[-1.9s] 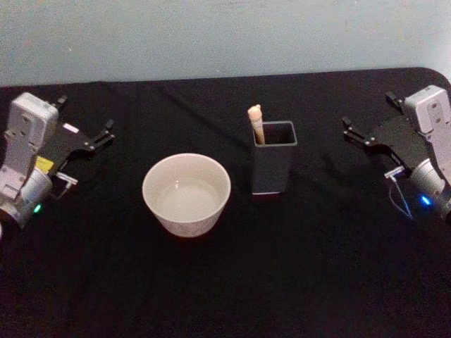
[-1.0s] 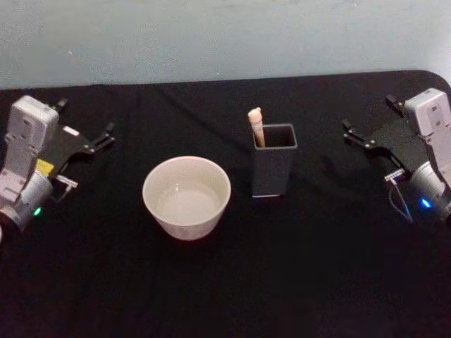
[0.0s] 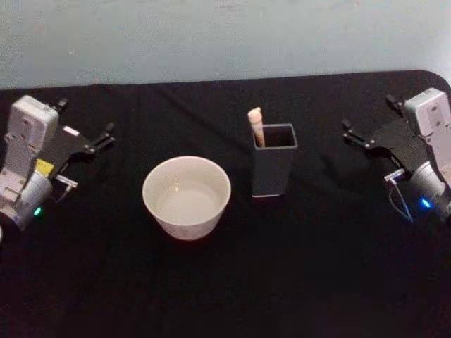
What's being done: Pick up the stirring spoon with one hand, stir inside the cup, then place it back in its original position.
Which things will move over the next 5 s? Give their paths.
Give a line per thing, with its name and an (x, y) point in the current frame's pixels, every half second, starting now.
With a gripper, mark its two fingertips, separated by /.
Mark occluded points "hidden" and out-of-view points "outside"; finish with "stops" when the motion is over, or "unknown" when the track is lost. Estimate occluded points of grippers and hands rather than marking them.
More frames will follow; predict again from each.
metal spoon with beige handle: (261, 142) (261, 142) (261, 142) (261, 142) (261, 142) (261, 142) (261, 142) (261, 142) (261, 142) (261, 143) (264, 128)
robot's right gripper: (347, 119)/(388, 95) (344, 114)/(385, 90) (322, 103)/(362, 79) (280, 126)/(314, 98) (251, 128)/(283, 100) (233, 128)/(265, 100) (232, 130)/(264, 103) (233, 130)/(264, 103) (239, 124)/(257, 108) (246, 119)/(253, 114) (250, 110)/(256, 104)

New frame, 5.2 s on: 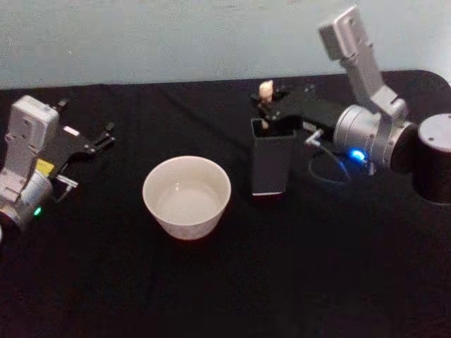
metal spoon with beige handle: (265, 122) (264, 88) (255, 64) (217, 92) (198, 129) (192, 151) (192, 161) (191, 165) (196, 169) (205, 173) (197, 184)
robot's right gripper: (255, 92)/(262, 87) (265, 46)/(273, 40) (251, 26)/(259, 20) (207, 59)/(214, 52) (188, 103)/(195, 96) (183, 125)/(190, 117) (184, 135)/(191, 128) (182, 139)/(189, 132) (185, 142)/(192, 134) (197, 148)/(204, 140) (188, 160)/(195, 151)

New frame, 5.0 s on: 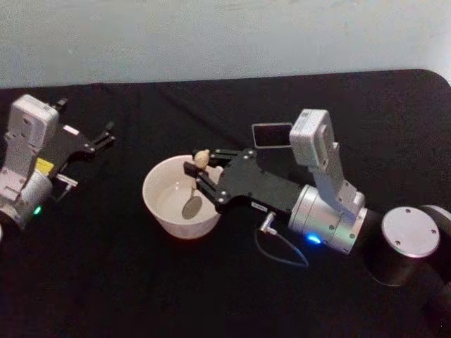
metal spoon with beige handle: (197, 184) (178, 180) (185, 169) (201, 164) (202, 180) (183, 184) (179, 163) (197, 165) (204, 176) (191, 187) (181, 176)
robot's right gripper: (188, 160)/(195, 151) (169, 158)/(175, 149) (174, 142)/(181, 134) (192, 142)/(198, 134) (193, 159)/(200, 150) (174, 162)/(180, 153) (169, 141)/(176, 132) (187, 142)/(194, 133) (197, 153)/(203, 145) (181, 166)/(187, 156) (168, 151)/(174, 142)

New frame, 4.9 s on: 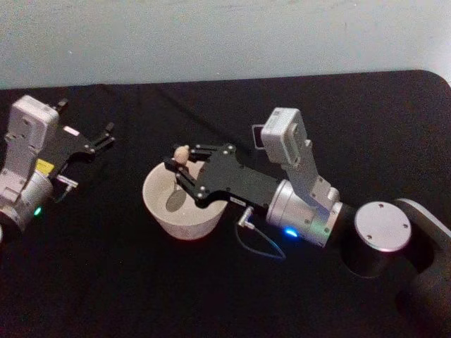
metal spoon with beige handle: (178, 179) (190, 165) (195, 156) (215, 139) (247, 113) (278, 87) (276, 110) (273, 133) (271, 145) (264, 143) (262, 142)
robot's right gripper: (168, 155)/(175, 146) (178, 138)/(185, 130) (187, 139)/(193, 131) (192, 106)/(200, 98) (239, 56)/(248, 48) (273, 58)/(282, 50) (270, 86)/(278, 79) (266, 116)/(274, 110) (267, 121)/(275, 115) (262, 123)/(277, 111) (253, 130)/(285, 105)

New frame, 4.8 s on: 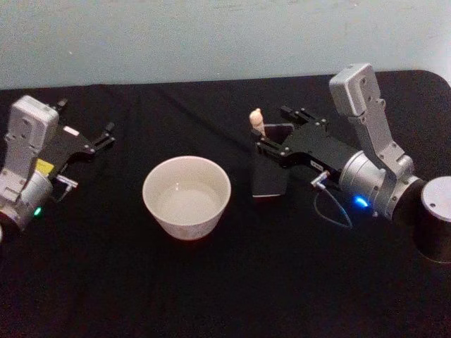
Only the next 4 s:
robot's right gripper: (256, 127)/(282, 107) (251, 132)/(288, 103) (282, 52)/(327, 33) (302, 95)/(345, 79) (299, 120)/(339, 102) stops

